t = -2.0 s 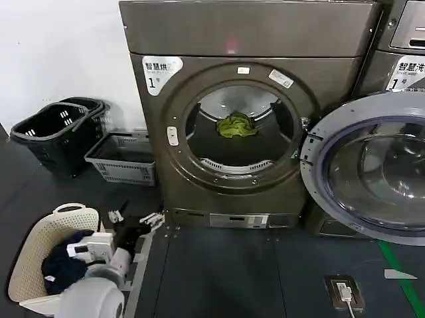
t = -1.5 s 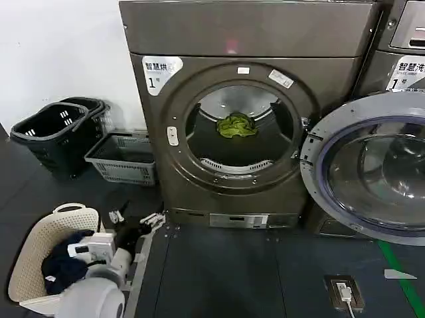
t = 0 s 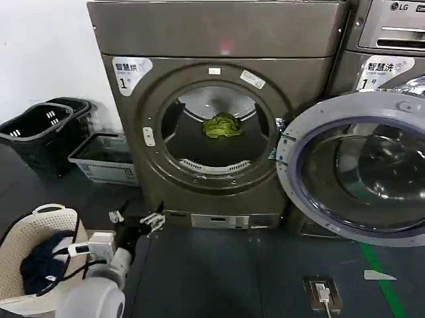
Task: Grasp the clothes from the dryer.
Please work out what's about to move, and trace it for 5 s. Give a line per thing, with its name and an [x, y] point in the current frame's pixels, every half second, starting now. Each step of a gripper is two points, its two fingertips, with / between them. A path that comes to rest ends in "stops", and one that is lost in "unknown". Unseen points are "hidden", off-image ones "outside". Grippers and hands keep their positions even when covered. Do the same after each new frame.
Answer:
green cloth: [222, 126] [215, 126] [209, 127] [203, 127] [202, 127] [203, 129] [202, 132] [202, 135] [200, 138] [199, 143] [198, 149]

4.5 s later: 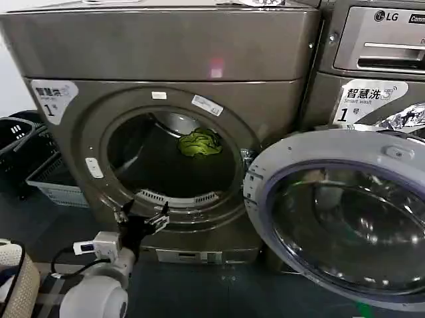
green cloth: [199, 143] [198, 149] [197, 154] [197, 158] hidden hidden hidden hidden hidden hidden hidden
robot gripper: [133, 199]/[167, 202] [133, 200]/[168, 202] [133, 200]/[168, 202] [134, 200]/[168, 202] [134, 200]/[168, 202] [134, 201]/[169, 203] [137, 200]/[171, 202] [140, 199]/[173, 202] [147, 188]/[176, 190] [155, 177]/[180, 179] [157, 172]/[178, 174]

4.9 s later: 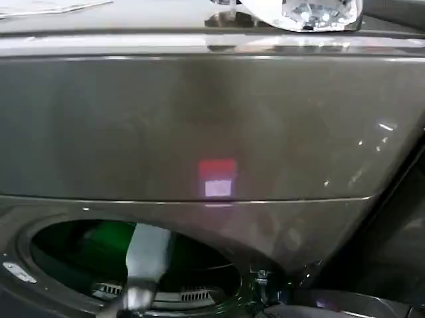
robot gripper: [157, 172]/[179, 174] [157, 169]/[176, 171] [157, 170]/[176, 172] [158, 170]/[176, 172] [159, 171]/[177, 173] [156, 172]/[173, 174] [154, 174]/[171, 176] [153, 176]/[170, 178] [154, 180]/[166, 181] [158, 182]/[163, 183] [159, 185]/[163, 185]

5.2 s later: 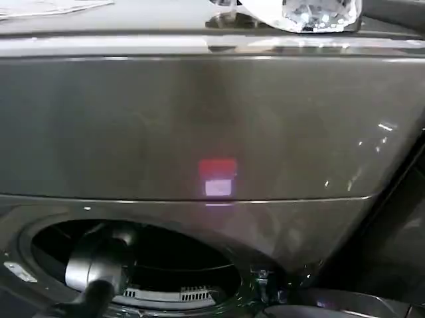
robot gripper: [159, 185]/[163, 186] [159, 185]/[163, 186] [159, 185]/[163, 185] [161, 182]/[165, 183] [164, 181]/[167, 182] [165, 180]/[168, 181] [163, 180]/[166, 181] [163, 180]/[166, 181] [163, 181]/[167, 182] [167, 185]/[171, 185] [163, 198]/[168, 199]

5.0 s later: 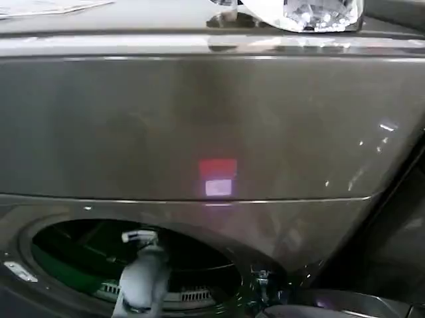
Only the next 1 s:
robot gripper: [163, 198]/[168, 199] [156, 212]/[161, 213] [152, 220]/[157, 221]

